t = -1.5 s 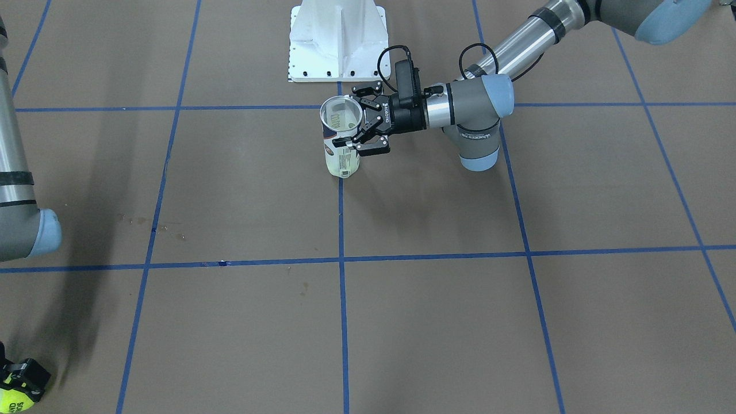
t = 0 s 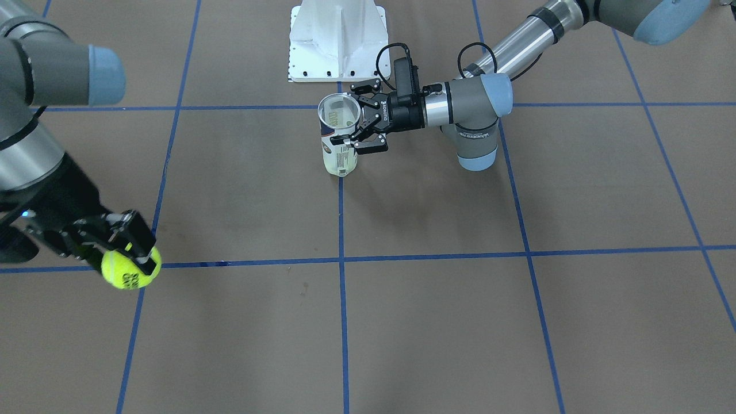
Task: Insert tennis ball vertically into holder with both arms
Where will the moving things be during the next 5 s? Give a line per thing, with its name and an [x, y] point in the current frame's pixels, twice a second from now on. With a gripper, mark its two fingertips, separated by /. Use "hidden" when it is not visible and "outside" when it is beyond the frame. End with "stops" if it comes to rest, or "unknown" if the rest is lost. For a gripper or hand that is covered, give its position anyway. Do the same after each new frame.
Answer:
yellow tennis ball: [131, 265] [199, 203] [267, 142] [323, 93] [330, 92] [336, 111] [339, 136] stops
robot's right gripper: [157, 271]/[118, 272] [265, 156]/[228, 159] [321, 108]/[286, 112] [345, 96]/[311, 100] [351, 94]/[317, 99] [358, 91]/[311, 97] [359, 90]/[311, 97] [350, 78]/[301, 84] [316, 87]/[263, 90] [205, 137]/[142, 142] [39, 227]/outside

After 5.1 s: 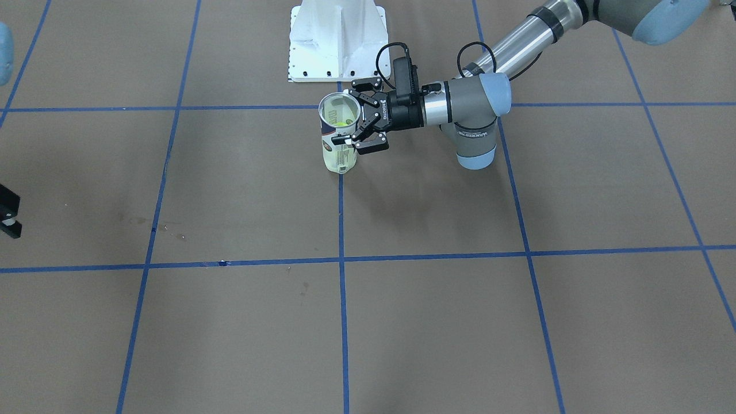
robot's left gripper: [332, 139]/[330, 105] [334, 137]/[332, 99] [337, 132]/[336, 95] [341, 122]/[341, 85] [336, 100]/[337, 61] [362, 118]/[358, 74] [453, 171]/[434, 125] [564, 242]/[524, 197] [663, 290]/[609, 251] [716, 301]/[660, 273] outside/[714, 270]
robot's right gripper: [30, 232]/outside [2, 247]/outside outside outside outside outside outside outside stops

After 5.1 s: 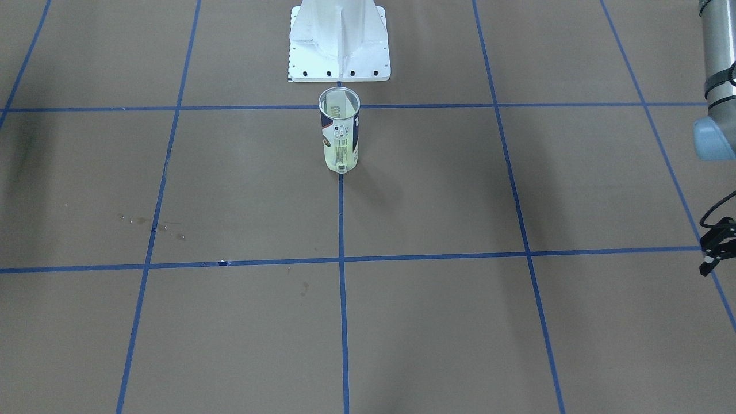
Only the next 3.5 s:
robot's left gripper: outside/[723, 269] outside outside outside outside outside outside outside

